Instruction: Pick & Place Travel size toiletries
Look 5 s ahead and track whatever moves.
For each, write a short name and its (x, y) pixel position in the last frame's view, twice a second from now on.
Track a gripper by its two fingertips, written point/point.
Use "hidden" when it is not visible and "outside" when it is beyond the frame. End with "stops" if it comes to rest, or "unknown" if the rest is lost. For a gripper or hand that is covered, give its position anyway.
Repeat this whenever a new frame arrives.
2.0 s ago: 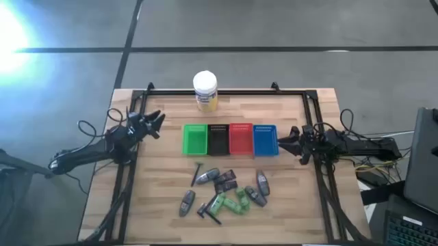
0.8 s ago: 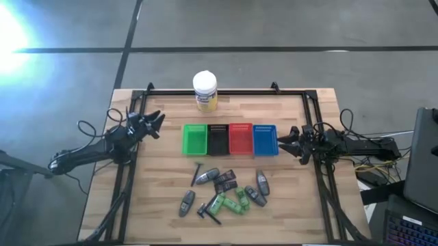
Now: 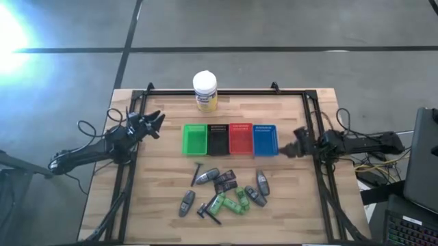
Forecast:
gray bottle: (263, 182) (263, 182) (263, 182) (263, 183) (263, 181) (263, 171) (265, 143) (265, 140) (263, 143) stops
gray bottle: (256, 196) (256, 196) (256, 196) (256, 196) (256, 196) (256, 196) (256, 196) (256, 196) (256, 196) (259, 187) (263, 173)
robot's right gripper: (279, 150)/(276, 151) (274, 185)/(277, 186) (261, 192)/(268, 192) (256, 189)/(271, 186) (261, 189)/(269, 187) (255, 173)/(263, 173) (263, 141)/(271, 141) (256, 143)/(268, 141) (258, 194)/(267, 182) (254, 204)/(262, 191) (257, 196)/(262, 189)

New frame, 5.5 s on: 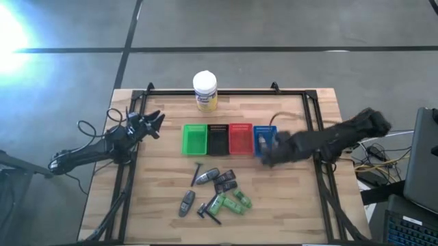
gray bottle: (268, 158) (269, 150) (270, 144) hidden hidden (270, 144) stops
green tube: (243, 198) (243, 198) (243, 198) (243, 198) (243, 198) (243, 193) (244, 179) hidden hidden hidden hidden
robot's right gripper: (273, 157)/(282, 156) (268, 147)/(278, 146) (257, 154)/(270, 148) (246, 183)/(252, 170) (243, 197)/(250, 184) (240, 200)/(249, 189) (242, 188)/(245, 185) (236, 138)/(241, 137) (231, 145)/(242, 141) (236, 207)/(242, 193) (233, 209)/(241, 195)

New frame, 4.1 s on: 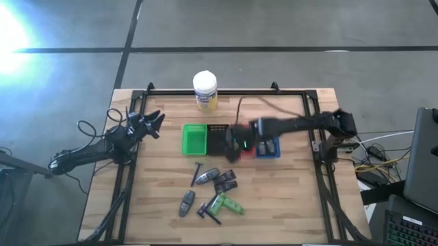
green tube: (233, 206) hidden hidden hidden hidden (246, 143) stops
robot's left gripper: (160, 113)/(164, 116) (160, 113)/(165, 116) (160, 113)/(165, 116) (160, 113)/(165, 116) (160, 113)/(165, 116) (160, 113)/(165, 116) (161, 114)/(164, 115) (160, 111)/(159, 110) (167, 151)/(170, 155) (175, 182)/(184, 190) (181, 195)/(193, 204)
robot's right gripper: (231, 156)/(242, 148) (235, 212)/(241, 197) (230, 213)/(237, 199) (237, 208)/(239, 203) (247, 155)/(252, 154) (241, 139)/(250, 139) (235, 162)/(242, 151) (240, 173)/(247, 163) (253, 178)/(257, 164) (262, 176)/(265, 160) (274, 171)/(278, 157)

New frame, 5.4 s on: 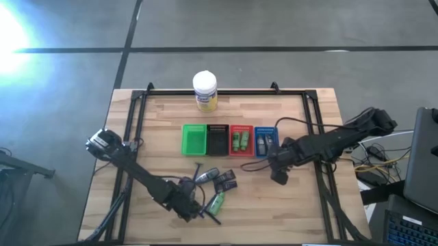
gray bottle: (187, 204) (187, 204) (189, 201) (202, 190) (217, 177) (221, 174) (247, 154) (263, 142) (265, 141) stops
robot's left gripper: (184, 200)/(196, 209) (185, 206)/(196, 214) (186, 204)/(191, 209) (204, 185)/(206, 194) (217, 173)/(218, 182) (219, 170)/(220, 179) (212, 168)/(215, 181) (197, 173)/(203, 185) (197, 181)/(200, 194) (199, 180)/(203, 192) (200, 177)/(203, 190)
robot's right gripper: (273, 171)/(279, 157) (272, 171)/(277, 157) (264, 178)/(268, 166) (234, 179)/(240, 173) (221, 178)/(229, 171) (219, 177)/(226, 172) (231, 170)/(236, 166) (266, 140)/(274, 137) (274, 150)/(281, 146) (270, 146)/(277, 145) (265, 130)/(277, 125)

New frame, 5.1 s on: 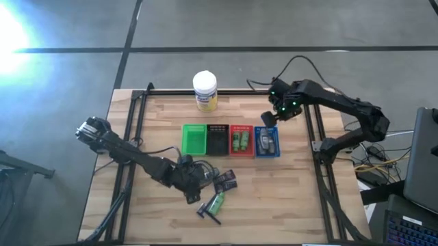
gray bottle: (207, 176) (208, 176) (209, 175) (214, 170) (219, 164) (231, 160) (254, 158) hidden hidden (270, 141) (271, 141)
robot's left gripper: (202, 174)/(205, 187) (209, 173)/(211, 185) (210, 172)/(212, 180) (219, 158)/(221, 167) (226, 157)/(228, 166) (227, 156)/(229, 165) (222, 155)/(226, 170) (219, 161)/(222, 176) (218, 158)/(222, 173) (197, 162)/(202, 175) (193, 169)/(202, 178)
robot's right gripper: (266, 127)/(278, 121) (275, 127)/(289, 121) (277, 135)/(290, 130) (248, 155)/(255, 154) (229, 161)/(238, 159) (223, 164)/(230, 162) (236, 162)/(241, 159) (280, 137)/(287, 135) (274, 133)/(282, 130) (265, 138)/(279, 132) (270, 135)/(284, 130)

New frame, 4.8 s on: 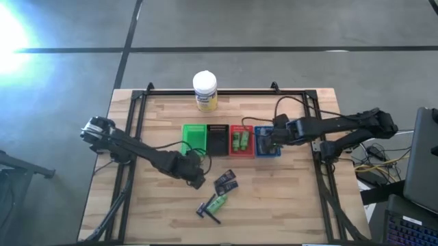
dark disposable razor: (206, 206) (206, 206) (206, 206) (206, 206) (206, 206) (206, 206) (206, 206) (206, 206) (205, 205) (204, 204) (204, 185)
robot's left gripper: (192, 167)/(201, 176) (196, 172)/(203, 178) (197, 174)/(197, 174) (196, 146)/(196, 146) (191, 139)/(193, 139) (199, 143)/(204, 149) (194, 180)/(198, 187) (210, 191)/(216, 198) (209, 195)/(215, 202) (210, 202)/(210, 202) (213, 192)/(213, 192)
robot's right gripper: (268, 137)/(283, 132) (271, 135)/(284, 130) (272, 135)/(283, 130) (274, 131)/(284, 128) (272, 133)/(282, 130) (253, 164)/(259, 155) (253, 176)/(260, 167) (266, 176)/(272, 167) (271, 180)/(278, 170) stops

